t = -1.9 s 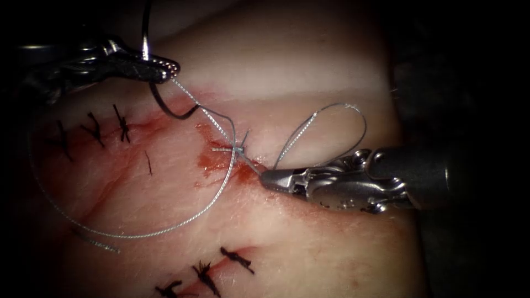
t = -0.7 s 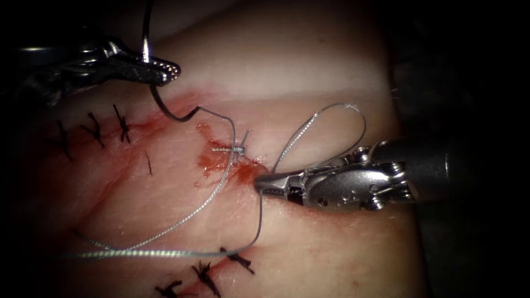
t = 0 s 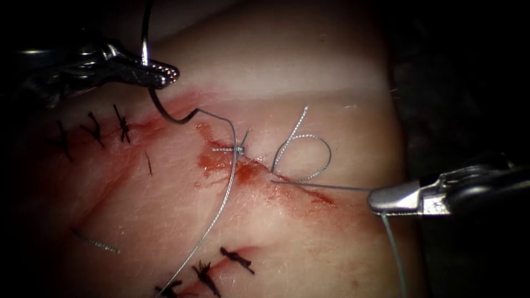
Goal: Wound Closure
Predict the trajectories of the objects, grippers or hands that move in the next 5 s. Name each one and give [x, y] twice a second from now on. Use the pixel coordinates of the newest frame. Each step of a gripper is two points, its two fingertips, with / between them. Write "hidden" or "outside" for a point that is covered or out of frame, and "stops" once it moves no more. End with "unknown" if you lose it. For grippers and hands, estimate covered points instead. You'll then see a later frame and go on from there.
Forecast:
gray braided suture thread: [277, 187] [290, 177] [289, 179] [281, 185] [274, 190] stops
right gripper: [369, 199]/[371, 206] [422, 181]/[423, 189] [405, 169]/[406, 177] [361, 160]/[363, 166] [318, 151]/[320, 155] [296, 160]/[297, 164] [277, 168]/[279, 172] [266, 164]/[267, 168] [259, 150]/[260, 154] [269, 124]/[269, 128] [308, 116]/[310, 126]

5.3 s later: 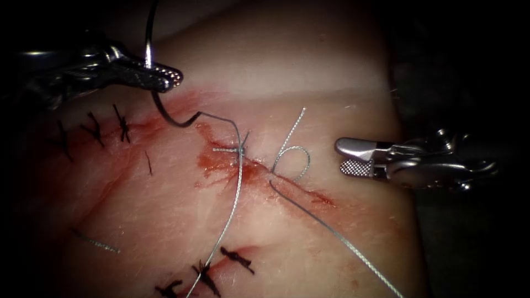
curved suture needle: [157, 74] [159, 75] [161, 77] [161, 78] [159, 78] [159, 79] [155, 81] [138, 80] [99, 95] [54, 143] [75, 169]
gray braided suture thread: [272, 192] [272, 192] [269, 191] [271, 189] [291, 182] [303, 177] [303, 177] [291, 186] [264, 199] [240, 201] [249, 192]
left gripper: [181, 74]/[178, 81] [184, 77]/[181, 83] [185, 79]/[183, 85] [186, 79]/[183, 86] [184, 79]/[181, 86] [183, 81]/[180, 88] [177, 85]/[175, 91] [156, 92]/[153, 99] [130, 99]/[128, 108] outside outside
right gripper: [336, 145]/[340, 167] [292, 169]/[301, 197] [271, 180]/[279, 200] [282, 180]/[284, 186] [352, 177]/[354, 183] [397, 174]/[399, 180] [406, 173]/[408, 179] [408, 164]/[408, 173] [398, 148]/[397, 161] [390, 141]/[388, 155] [386, 141]/[386, 155]

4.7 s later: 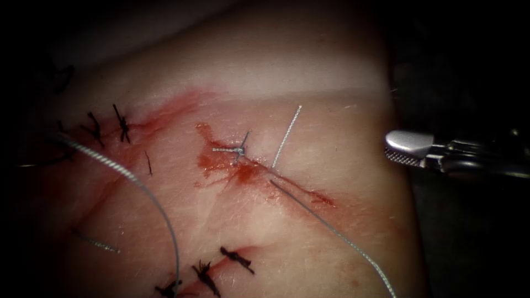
curved suture needle: [36, 162] [75, 169] stops
gray braided suture thread: [230, 202] [249, 192] [249, 192] [249, 192] [249, 192] [249, 192] [249, 192] [249, 192] [249, 192] [251, 189] [254, 185]
left gripper: outside [180, 60]/[172, 83] [215, 126]/[210, 147] [274, 238]/[273, 255] [307, 284]/[305, 289] [377, 297]/[373, 297] [372, 283]/[370, 288] [371, 285]/[370, 289] [351, 291]/[350, 295] [350, 271]/[349, 275] [353, 244]/[352, 248]

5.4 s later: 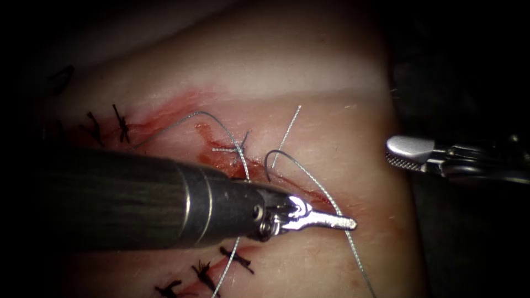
gray braided suture thread: [256, 182] [250, 179] [246, 177] [247, 177] [250, 177] [254, 174] [257, 171] [256, 171] [255, 171] [250, 172] [218, 171]
left gripper: [356, 223]/[355, 226] [291, 179]/[290, 183] [245, 144]/[244, 147] [246, 137]/[245, 140] [253, 140]/[252, 143] [253, 137]/[248, 141] [265, 127]/[258, 151] [275, 131]/[271, 154] [282, 148]/[281, 156] [272, 157]/[271, 161] [194, 173]/[191, 177]
right gripper: [387, 144]/[387, 157] [368, 141]/[371, 139] [333, 170]/[336, 152] [284, 222]/[288, 200] [269, 224]/[272, 214] [267, 200]/[269, 195] [269, 177]/[271, 173] [267, 174]/[268, 169] [268, 176]/[269, 171] [272, 176]/[277, 157] [292, 156]/[296, 137]

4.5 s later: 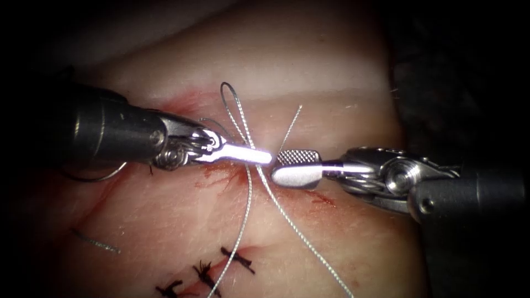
gray braided suture thread: [250, 172] [218, 171] [223, 180] [228, 180] [230, 179] [236, 181] [242, 183] [239, 184] [235, 187] stops
left gripper: [272, 157]/[271, 161] [194, 173]/[191, 177] [210, 207]/[207, 211] [220, 194]/[217, 198] [218, 174]/[214, 178] [236, 183]/[233, 187] [255, 193]/[252, 196] [247, 186]/[244, 189] [237, 167]/[234, 171] [229, 155]/[226, 158] [238, 167]/[234, 170]
right gripper: [272, 176]/[277, 157] [292, 156]/[296, 137] [229, 100]/[232, 95] [221, 128]/[223, 122] [221, 147]/[222, 141] [223, 128]/[225, 123] [225, 110]/[228, 105] [235, 134]/[236, 129] [231, 171]/[230, 166] [226, 182]/[225, 177] [231, 179]/[230, 174]

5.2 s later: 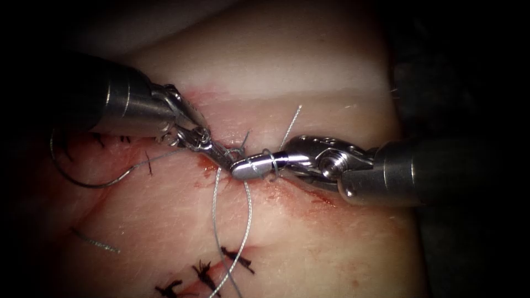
curved suture needle: [81, 175] [81, 175] [81, 175] [91, 176] [99, 176] [99, 176] [117, 177] stops
gray braided suture thread: [237, 190] [242, 190] [243, 188] [251, 188] [257, 190] [258, 190] [272, 194] [271, 195] [275, 199] [275, 199] [265, 197]
short black thread scrap: [149, 163] [149, 163] [149, 163] [156, 166] [162, 168] [165, 167] [176, 171] stops
left gripper: [238, 169]/[234, 172] [244, 179]/[241, 183] [246, 182]/[243, 185] [262, 177]/[259, 181] [274, 175]/[271, 178] [274, 178]/[271, 181] [294, 175]/[291, 178] [295, 175]/[291, 179] [296, 184]/[292, 187] [296, 186]/[292, 190] [283, 179]/[279, 182]
right gripper: [232, 173]/[232, 168] [222, 161]/[224, 156] [222, 142]/[225, 137] [236, 135]/[239, 130] [251, 132]/[254, 128] [262, 132]/[264, 127] [274, 141]/[277, 136] [264, 132]/[291, 134] [274, 141]/[277, 136] [266, 142]/[272, 138] [273, 145]/[276, 140]

